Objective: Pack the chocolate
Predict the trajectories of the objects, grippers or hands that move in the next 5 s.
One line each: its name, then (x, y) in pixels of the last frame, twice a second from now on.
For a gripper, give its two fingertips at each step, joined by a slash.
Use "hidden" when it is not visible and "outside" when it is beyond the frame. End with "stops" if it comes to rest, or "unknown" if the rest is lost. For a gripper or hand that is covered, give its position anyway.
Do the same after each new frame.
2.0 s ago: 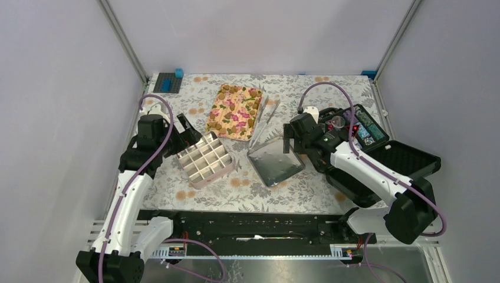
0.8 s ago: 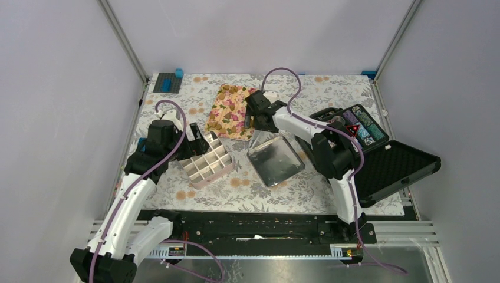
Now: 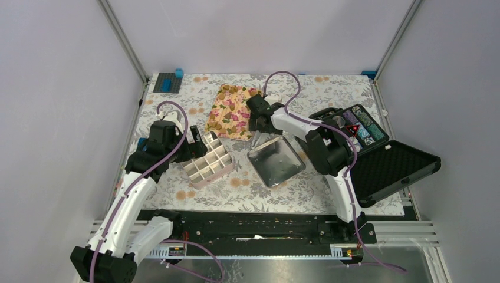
metal tongs: (265, 121) (270, 119) (272, 115) (275, 112) (275, 112) (276, 111) (276, 111) (276, 111) (277, 110) (283, 110) (281, 120)
robot's right gripper: (257, 129)/(277, 132) (267, 129)/(282, 129) (270, 122)/(280, 122) (272, 120)/(283, 115) (267, 121)/(285, 117) (269, 112)/(284, 114) (273, 111)/(285, 112) (272, 112)/(283, 112) (276, 113)/(279, 113) (282, 107)/(286, 107) (279, 126)/(285, 125)

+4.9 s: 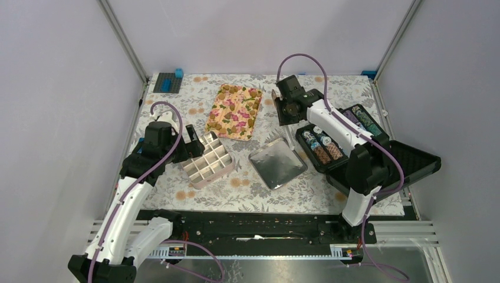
metal tongs: (283, 119) (276, 123) (269, 123) (266, 124) (261, 127) (260, 128) (257, 130) (258, 127) (250, 131) (237, 140) (224, 150)
small brown chocolate: (243, 116) (243, 116) (243, 116) (243, 116) (243, 116) (243, 116) (243, 116) (242, 116) (228, 120) (215, 130) (203, 140)
robot's left gripper: (181, 153)/(203, 146) (183, 152)/(205, 145) (183, 151)/(205, 145) (183, 151)/(205, 145) (182, 151)/(205, 145) (182, 151)/(204, 145) (182, 152)/(204, 146) (182, 152)/(204, 146) (178, 143)/(200, 133) (168, 142)/(189, 128) (167, 142)/(187, 128)
robot's right gripper: (281, 124)/(285, 123) (272, 131)/(279, 129) (260, 130)/(268, 127) (261, 130)/(269, 127) (258, 135)/(265, 132) (257, 135)/(265, 132) (256, 137)/(262, 134) (253, 133)/(259, 131) (246, 134)/(252, 131) (227, 154)/(232, 150) (223, 156)/(229, 152)

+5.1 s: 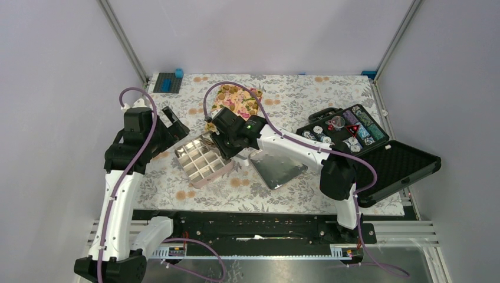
metal tongs: (224, 150) (224, 150) (235, 142) (254, 139) (255, 137) (254, 136) (254, 136) (255, 137) (256, 136) (256, 135) (235, 145)
robot's right gripper: (223, 156)/(229, 152) (223, 156)/(228, 153) (231, 145)/(235, 142) (256, 142)/(263, 138) (252, 143)/(260, 138) (251, 141)/(259, 136) (251, 141)/(259, 137) (252, 141)/(258, 138) (253, 140)/(258, 137) (252, 139)/(258, 136) (232, 150)/(238, 145)

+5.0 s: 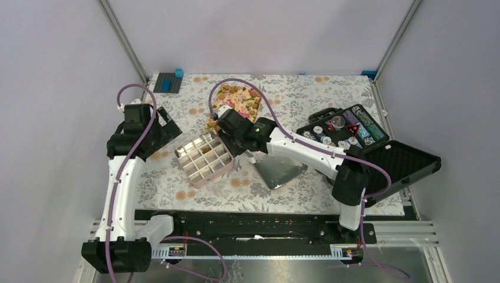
metal tongs: (234, 145) (217, 157) (212, 160) (212, 158) (225, 149) (248, 138) (245, 139) (244, 141) (245, 140) (241, 145) (234, 157)
robot's right gripper: (232, 150)/(237, 145) (216, 163)/(221, 158) (214, 169)/(220, 162) (213, 165)/(217, 161) (233, 145)/(237, 142) (250, 141)/(257, 136) (245, 144)/(253, 139) (244, 145)/(251, 141) (246, 142)/(251, 139) (236, 151)/(242, 147) (232, 166)/(237, 161)

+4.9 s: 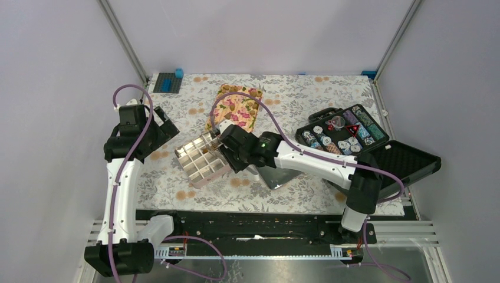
metal tongs: (234, 156) (231, 159) (230, 159) (236, 147) (245, 136) (239, 139) (226, 143) (232, 137) (235, 135) (231, 137) (230, 140)
pink tin box with white dividers: (205, 160) (205, 160) (207, 158) (208, 158) (208, 158) (208, 158) (196, 167) stops
robot's right gripper: (232, 165)/(237, 161) (230, 170)/(237, 164) (231, 169)/(235, 165) (234, 149)/(239, 146) (244, 138)/(251, 134) (237, 145)/(243, 141) (224, 150)/(229, 146) (236, 136)/(244, 132) (235, 140)/(244, 135) (230, 143)/(239, 137) (233, 144)/(242, 138)

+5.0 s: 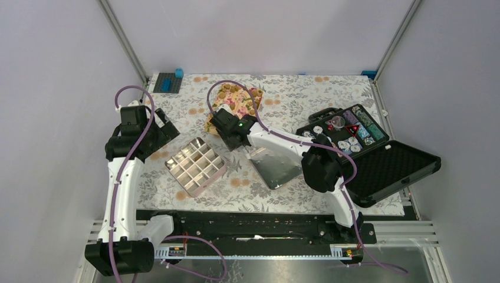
metal tongs: (230, 141) (232, 140) (235, 140) (224, 153) (213, 172) (209, 175) (208, 172) (224, 147) (235, 132) (227, 136) (224, 134)
robot's right gripper: (234, 144)/(242, 138) (235, 144)/(242, 140) (239, 140)/(245, 136) (227, 159)/(233, 154) (218, 182)/(223, 175) (215, 183)/(221, 175) (215, 179)/(219, 174) (230, 149)/(235, 145) (236, 136)/(244, 131) (230, 140)/(238, 134) (228, 138)/(234, 134)

